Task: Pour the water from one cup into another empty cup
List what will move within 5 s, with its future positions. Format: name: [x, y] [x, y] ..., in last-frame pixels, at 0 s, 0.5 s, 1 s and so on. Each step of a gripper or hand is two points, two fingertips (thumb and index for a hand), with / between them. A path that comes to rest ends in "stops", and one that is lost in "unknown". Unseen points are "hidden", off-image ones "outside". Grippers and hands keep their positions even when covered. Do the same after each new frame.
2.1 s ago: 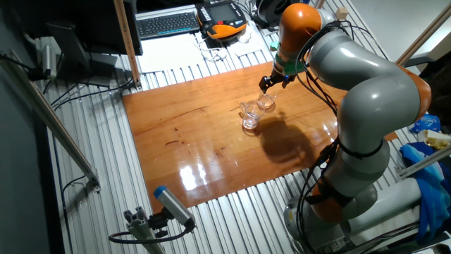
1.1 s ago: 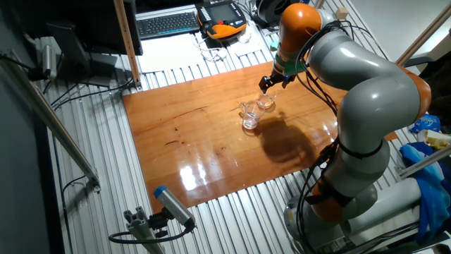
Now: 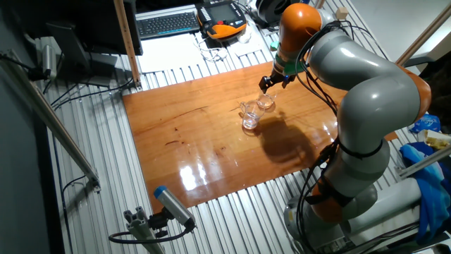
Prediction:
gripper: [263, 91]/[281, 87] [263, 91]/[281, 87] [265, 91]/[281, 87] [270, 91]/[278, 89] [273, 90]/[274, 90] [266, 94]/[268, 94] [260, 101]/[266, 99] [256, 105]/[266, 102] [255, 107]/[264, 104] [255, 109]/[263, 107] [257, 109]/[260, 108]

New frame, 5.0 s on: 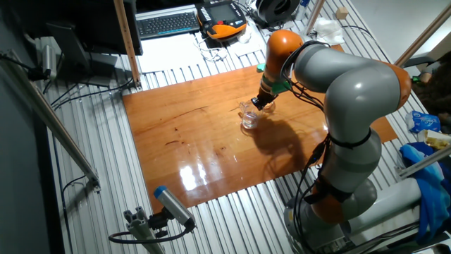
clear measuring cup with handle: [251, 115] [251, 114] [252, 113] [254, 108] [259, 99] [266, 91] [266, 86] stops
small clear glass cup: [266, 99] [266, 99] [266, 99] [266, 99] [266, 99] [266, 99] [266, 99] [266, 99] [268, 99] [281, 97] [302, 90]
human hand: [421, 78]/[418, 80] [421, 78]/[418, 80] [421, 78]/[418, 80] [418, 74]/[415, 75] [411, 64]/[407, 62] outside [360, 28]/[355, 23] [332, 54]/[326, 49] [280, 100]/[270, 87] [287, 101]/[275, 90] [310, 92]/[298, 83]
gripper: [257, 109]/[260, 108] [258, 108]/[259, 108] [258, 107]/[259, 107] [258, 103]/[259, 102] [264, 93]/[265, 92] [270, 85]/[271, 84] [272, 80]/[273, 80] stops

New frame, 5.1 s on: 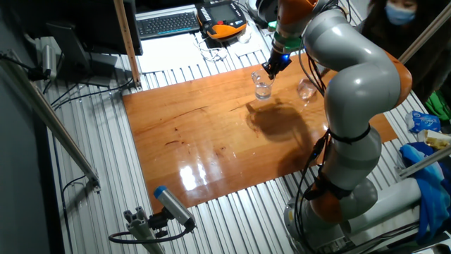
clear measuring cup with handle: [264, 85] [263, 85] [263, 84] [263, 84] [269, 78] [280, 72] [288, 70] [290, 68] [291, 68] [291, 70] [292, 73]
small clear glass cup: [307, 88] [312, 78] [304, 82] [292, 87] [286, 91] [283, 93] [278, 96] [274, 98] stops
human hand: [315, 90]/[303, 81] [320, 80]/[309, 71] [311, 86]/[298, 77] [299, 93]/[285, 83] [293, 97]/[279, 87] [289, 99]/[275, 89] [284, 102]/[270, 92] [280, 105]/[267, 93] stops
gripper: [270, 78]/[271, 78] [270, 78]/[271, 78] [270, 78]/[271, 78] [270, 78]/[271, 78] [274, 72]/[275, 72] [286, 66]/[287, 66] [295, 64]/[296, 63] stops

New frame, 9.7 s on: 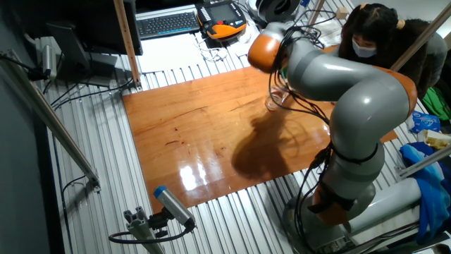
clear measuring cup with handle: [287, 75] [283, 73] [276, 75] [267, 83] [261, 93] [257, 104] [255, 109] [252, 112] [249, 115] [246, 116] [245, 116]
human hand: [282, 105]/[268, 95] [283, 105]/[269, 94] [293, 99]/[280, 88] [327, 77]/[320, 69] [393, 36]/[386, 34] outside outside outside outside outside outside
gripper: [293, 64]/[294, 64] [288, 64]/[289, 63] [280, 69]/[281, 68] [270, 77]/[271, 77] [265, 88]/[266, 87] [263, 96]/[264, 96] [261, 103]/[262, 103] [259, 106]/[260, 106] [256, 109]/[257, 108] [253, 110]/[254, 110] [252, 110]/[253, 110]

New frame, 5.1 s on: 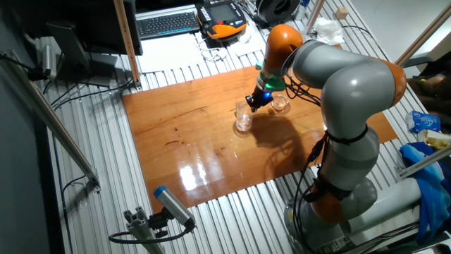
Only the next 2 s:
human hand: outside outside [443, 52]/[441, 56] outside [431, 107]/[425, 104]
gripper: [252, 110]/[253, 110] [251, 110]/[253, 110] [250, 109]/[255, 108] [252, 103]/[258, 102] [259, 96]/[260, 96]

